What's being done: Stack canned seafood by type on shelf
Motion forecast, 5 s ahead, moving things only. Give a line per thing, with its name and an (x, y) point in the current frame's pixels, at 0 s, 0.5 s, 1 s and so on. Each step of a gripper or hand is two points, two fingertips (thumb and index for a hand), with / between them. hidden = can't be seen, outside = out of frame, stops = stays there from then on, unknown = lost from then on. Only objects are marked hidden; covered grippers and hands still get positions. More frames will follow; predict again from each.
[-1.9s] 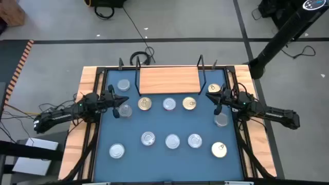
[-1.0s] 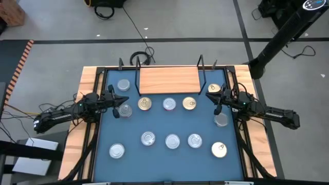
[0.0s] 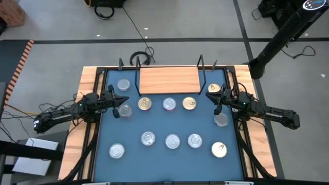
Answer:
robot's right gripper: (205, 94)/(206, 93) (205, 94)/(206, 93) (205, 94)/(206, 93) (205, 94)/(206, 93) (208, 90)/(208, 89) (204, 99)/(204, 99) (200, 112)/(200, 112) (193, 121)/(193, 121) (183, 120)/(183, 120) (185, 114)/(185, 114) (182, 115)/(182, 115)

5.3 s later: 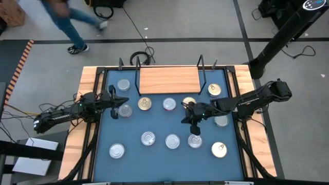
silver can with green label: (173, 141) (173, 141) (173, 141) (173, 139) (174, 128) (174, 121) stops
robot's right gripper: (181, 123)/(181, 122) (177, 130)/(177, 130) (171, 137)/(171, 137) (172, 136)/(172, 136) (177, 119)/(177, 118) (180, 121)/(180, 120) (177, 129)/(177, 127) (177, 127)/(176, 125) (177, 128)/(176, 126) (176, 127)/(176, 127) (173, 128)/(173, 128)

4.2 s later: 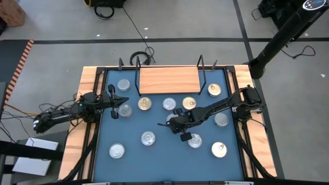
robot's right gripper: (177, 128)/(176, 127) (175, 128)/(175, 128) (177, 125)/(177, 123) (178, 125)/(177, 122) (177, 127)/(176, 123) (182, 121)/(181, 117) (180, 125)/(180, 125) (179, 128)/(177, 124) (178, 130)/(176, 128) (177, 131)/(177, 131) (175, 129)/(175, 129)

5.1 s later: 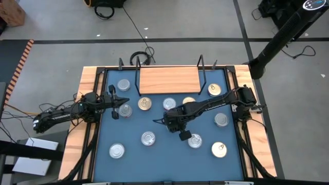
robot's right gripper: (176, 130)/(176, 129) (177, 131)/(176, 129) (177, 131)/(177, 129) (178, 131)/(177, 130) (176, 127)/(176, 127) (172, 123)/(172, 123) (174, 121)/(174, 120) (176, 116)/(176, 116) (177, 118)/(177, 116) (176, 119)/(177, 116) (178, 119)/(178, 119)

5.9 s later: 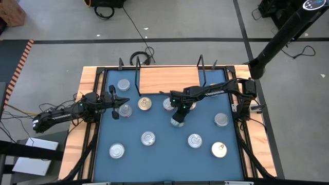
robot's right gripper: (180, 118)/(180, 118) (180, 116)/(180, 116) (181, 114)/(181, 113) (180, 114)/(180, 111) (179, 116)/(180, 114) (178, 117)/(179, 115) (179, 113)/(181, 110) (180, 113)/(182, 108) (180, 122)/(182, 114) (180, 123)/(183, 113) (178, 123)/(180, 115)

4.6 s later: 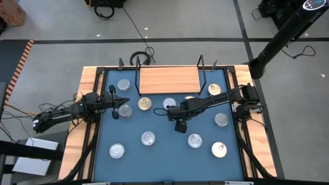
silver can with green label: hidden hidden hidden hidden (170, 107) (169, 93) (173, 80) (171, 73) (174, 72) (173, 72) (171, 72)
human hand: outside outside outside outside outside outside outside (189, 184)/(190, 181) (191, 180)/(193, 175) stops
robot's right gripper: (180, 123)/(183, 113) (178, 122)/(180, 116) (178, 122)/(179, 117) (175, 119)/(176, 114) (172, 110)/(170, 105) (172, 96)/(170, 91) (175, 82)/(174, 78) (171, 76)/(171, 72) (171, 75)/(172, 70) (171, 75)/(172, 70) (169, 78)/(170, 71)

